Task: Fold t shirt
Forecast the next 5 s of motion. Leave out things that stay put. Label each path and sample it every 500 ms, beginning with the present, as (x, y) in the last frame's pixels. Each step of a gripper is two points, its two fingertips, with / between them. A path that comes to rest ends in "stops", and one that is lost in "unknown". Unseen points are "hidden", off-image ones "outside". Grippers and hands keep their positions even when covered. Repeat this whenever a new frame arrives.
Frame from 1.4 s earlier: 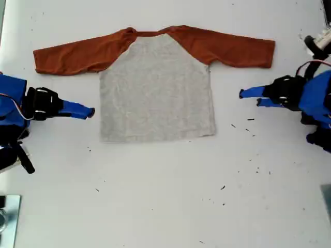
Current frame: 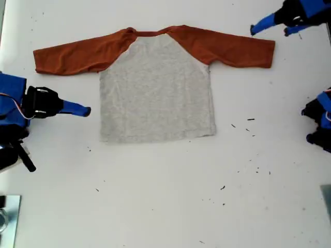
gray shirt with rust sleeves: (155, 79) (160, 78) (165, 78) (149, 81) (149, 81) (149, 81) (149, 81) (149, 81) (149, 81) (148, 81) (154, 83)
robot's left gripper: (88, 115)/(88, 115) (88, 117)/(88, 117) (88, 117)/(88, 117) (88, 117)/(88, 117) (88, 116)/(88, 116) (89, 115)/(89, 115) (51, 49)/(51, 49) (43, 38)/(55, 26) (47, 58)/(56, 48) (54, 50)/(54, 49) (125, 49)/(126, 49)
robot's right gripper: (288, 28)/(261, 27) (283, 46)/(261, 46) (282, 34)/(280, 34) (182, 56)/(169, 64) (240, 60)/(225, 63) (262, 93)/(260, 94) stops

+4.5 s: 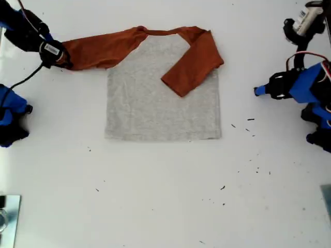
gray shirt with rust sleeves: (148, 81) (154, 84) (160, 86) (165, 88) (165, 88) (165, 88) (167, 89) (168, 89) (165, 84) (162, 79) (162, 79)
robot's left gripper: (54, 48)/(54, 48) (135, 55)/(137, 54) (117, 53)/(124, 52) (78, 89)/(78, 89) (92, 95)/(101, 94) (102, 119)/(116, 119) (112, 126)/(115, 126) (124, 141)/(125, 141) (121, 137)/(121, 137) (81, 34)/(92, 23) (93, 100)/(94, 100)
robot's right gripper: (261, 91)/(259, 91) (261, 91)/(259, 91) (261, 91)/(259, 91) (261, 91)/(259, 91) (246, 88)/(226, 91) (225, 112)/(202, 117) (221, 121)/(211, 123) (216, 125)/(214, 125) (210, 113)/(208, 114) (258, 18)/(238, 8) (254, 89)/(235, 87)

